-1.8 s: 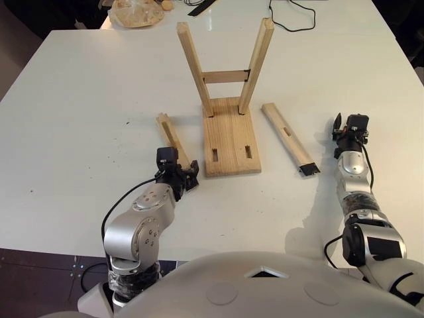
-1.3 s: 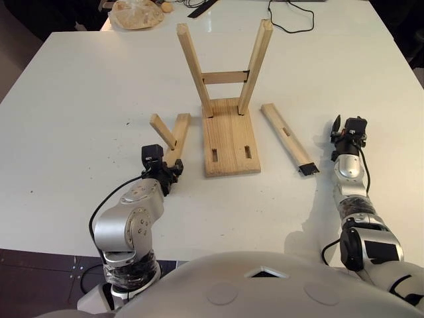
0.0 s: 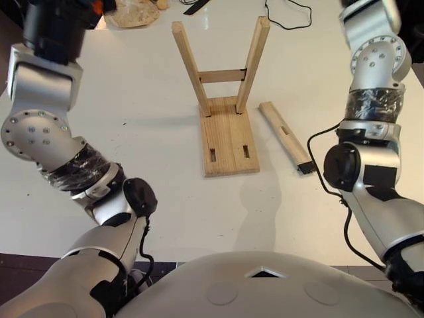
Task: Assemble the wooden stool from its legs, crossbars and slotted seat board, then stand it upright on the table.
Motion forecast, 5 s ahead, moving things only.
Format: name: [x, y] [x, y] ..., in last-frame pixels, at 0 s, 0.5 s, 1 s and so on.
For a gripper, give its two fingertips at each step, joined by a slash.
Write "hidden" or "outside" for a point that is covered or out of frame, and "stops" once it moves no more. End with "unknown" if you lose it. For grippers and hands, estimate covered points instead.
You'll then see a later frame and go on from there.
slotted wooden seat board with two legs: [229, 116] [229, 116] [229, 116] [229, 116] [229, 116] [229, 116] [230, 117] [231, 117] [226, 112] [221, 105] [221, 105]
wooden leg with crossbar: hidden [229, 20] [252, 41] [257, 52] [263, 62] [266, 78] [266, 101] [266, 124] [259, 124] [249, 118] [249, 118]
left gripper: outside [195, 49]/[217, 73] [213, 71]/[233, 99] [198, 91]/[215, 113] [183, 112]/[197, 128] [170, 119]/[183, 130] [161, 108]/[175, 113] [152, 96]/[166, 95] [146, 99]/[158, 94] [140, 105]/[151, 97] [131, 114]/[137, 107]
right gripper: outside [268, 0]/[262, 0] [260, 33]/[242, 7] [259, 49]/[250, 25] [259, 64]/[257, 43] [259, 84]/[261, 64] [259, 109]/[260, 89] [260, 133]/[258, 115] [260, 138]/[262, 118] [260, 136]/[268, 116] [276, 145]/[291, 133]

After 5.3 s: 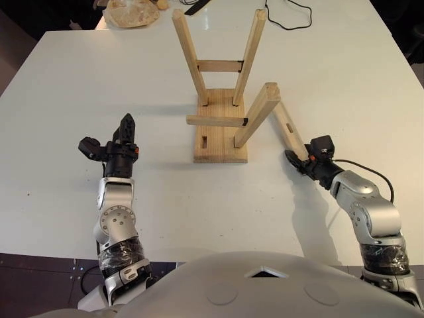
wooden leg with crossbar: [249, 118] [249, 118] [249, 118] [249, 118] [249, 118] [249, 118] [249, 118] [249, 118] [251, 118] [259, 116] [267, 114]
slotted wooden leg: [291, 134] hidden hidden [298, 30] [255, 52] [245, 48] [243, 38] [214, 28] [115, 39] [167, 120] [181, 123]
left gripper: [125, 119]/[129, 113] outside outside [238, 0]/[285, 0] [253, 2]/[279, 36] [244, 2]/[270, 31] [228, 1]/[262, 14] [187, 0]/[225, 0] [95, 21]/[120, 24] [172, 105]/[182, 119] [186, 107]/[196, 123]
right gripper: [285, 150]/[305, 144] outside outside [294, 77]/[279, 56] [276, 115]/[279, 82] [278, 110]/[283, 75] [282, 99]/[284, 61] [286, 90]/[285, 50] outside [340, 0]/[356, 0] [333, 0]/[349, 0]

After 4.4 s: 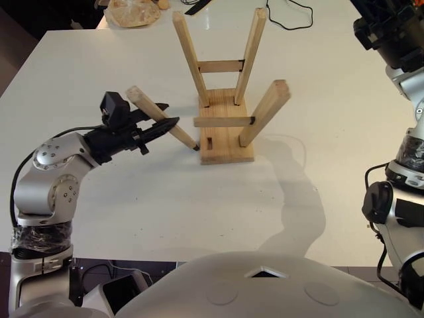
slotted wooden seat board with two legs: [223, 105] [225, 106] [227, 108] [226, 105] [223, 101] [220, 100] [217, 98] stops
wooden leg with crossbar: [257, 117] [265, 114] [274, 112] [273, 107] [268, 100] [265, 98] [261, 94] [261, 92] [254, 94] [250, 96] [251, 97]
slotted wooden leg: [164, 120] [178, 122] [191, 124] [198, 119] [200, 112] [201, 115] [202, 113] [205, 109] [196, 108] [189, 109] [190, 108]
left gripper: [169, 105]/[180, 119] [183, 107]/[193, 122] [198, 109]/[207, 126] [206, 104]/[214, 121] [209, 97]/[217, 114] [208, 101]/[217, 118] [209, 99]/[218, 115] [212, 95]/[220, 112] [203, 97]/[210, 114] [165, 96]/[176, 108] [125, 91]/[142, 95]
right gripper: [341, 0]/[358, 0] [334, 0]/[351, 0] [327, 0]/[344, 0] [294, 16]/[310, 4] [247, 43]/[259, 20] [219, 76]/[222, 71] [217, 104]/[219, 100] [265, 77]/[266, 74] [278, 79]/[281, 75] [284, 82]/[288, 77] [306, 74]/[309, 71]

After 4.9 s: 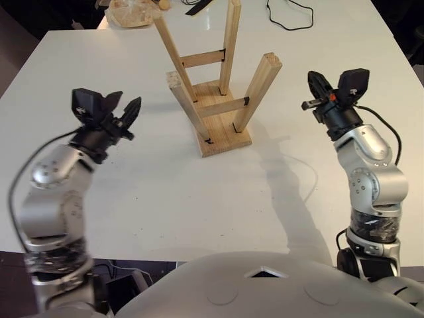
slotted wooden seat board with two legs: [215, 97] [217, 96] [220, 95] [220, 95] [218, 96] [217, 96] [216, 96] [215, 95] [214, 96] [229, 107] [249, 121]
wooden leg with crossbar: [250, 97] [253, 96] [255, 95] [254, 96] [249, 99] [247, 102] [247, 103] [246, 102] [237, 108] [255, 118] [281, 127]
slotted wooden leg: [189, 109] [193, 107] [196, 106] [194, 105] [187, 103] [184, 104] [183, 106] [182, 105] [173, 105] [180, 112] [192, 120]
left gripper: [123, 91]/[140, 97] [136, 87]/[151, 90] [150, 83]/[161, 83] [158, 81]/[167, 79] outside outside [172, 37]/[179, 35] [130, 81]/[136, 79] [182, 153]/[186, 155] [190, 159]/[192, 161] [180, 146]/[183, 148]
right gripper: [308, 74]/[311, 71] [296, 75]/[300, 71] [283, 76]/[288, 72] [276, 77]/[281, 72] outside outside [240, 39]/[245, 35] [266, 78]/[269, 75] [240, 104]/[242, 100] [224, 126]/[226, 123] [215, 149]/[217, 146]

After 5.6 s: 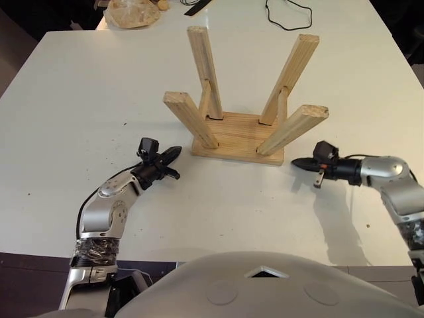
slotted wooden seat board with two legs: [253, 123] [253, 123] [251, 132] [248, 140] [248, 139] [247, 137] [247, 136] [247, 136] [247, 134] [248, 132] [248, 131]
wooden leg with crossbar: [286, 129] [286, 129] [288, 136] [290, 144] [284, 126] [278, 108] [274, 96] [275, 96] [275, 95] [276, 93] [276, 91]
slotted wooden leg: [194, 121] [194, 121] [191, 138] [189, 156] [191, 132] [193, 109] [194, 94] [195, 94] [195, 93] [196, 91] [196, 89]
left gripper: [179, 146]/[182, 148] [188, 147]/[191, 149] [187, 161]/[189, 164] [186, 175]/[188, 178] [180, 165]/[182, 169] [173, 156]/[176, 159] [172, 153]/[175, 158] [177, 158]/[182, 168] [181, 160]/[186, 172] [182, 157]/[187, 167] [184, 154]/[187, 162]
right gripper: [291, 162]/[293, 160] [284, 156]/[287, 154] [284, 161]/[287, 159] [284, 166]/[286, 164] [289, 162]/[291, 159] [293, 159]/[295, 155] [293, 159]/[296, 152] [287, 167]/[292, 151] [282, 170]/[287, 150] [277, 167]/[282, 150] [272, 164]/[277, 150]

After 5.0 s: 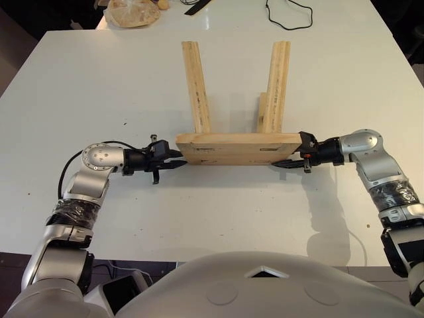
slotted wooden seat board with two legs: [248, 131] [246, 131] [246, 131] [251, 107] [235, 45] [235, 38] [245, 47] stops
wooden leg with crossbar: [276, 91] [274, 91] [274, 91] [278, 70] [260, 36] [250, 45] [262, 54] stops
slotted wooden leg: [196, 89] [194, 89] [194, 89] [196, 69] [189, 32] [192, 48] [199, 54] stops
left gripper: [184, 154]/[187, 162] [185, 152]/[189, 168] [191, 150]/[196, 163] [187, 135]/[193, 146] [166, 70]/[168, 58] [166, 48]/[164, 28] [172, 51]/[174, 34] [153, 48]/[155, 36] [100, 43]/[102, 39] [127, 98]/[153, 95] [126, 91]/[152, 90]
right gripper: [272, 164]/[277, 150] [269, 164]/[275, 150] [269, 164]/[275, 150] [280, 148]/[286, 136] [280, 67]/[283, 79] [283, 19]/[280, 40] [298, 32]/[295, 53] [326, 26]/[325, 46] [349, 35]/[353, 36] [286, 93]/[312, 96] [287, 99]/[311, 105]

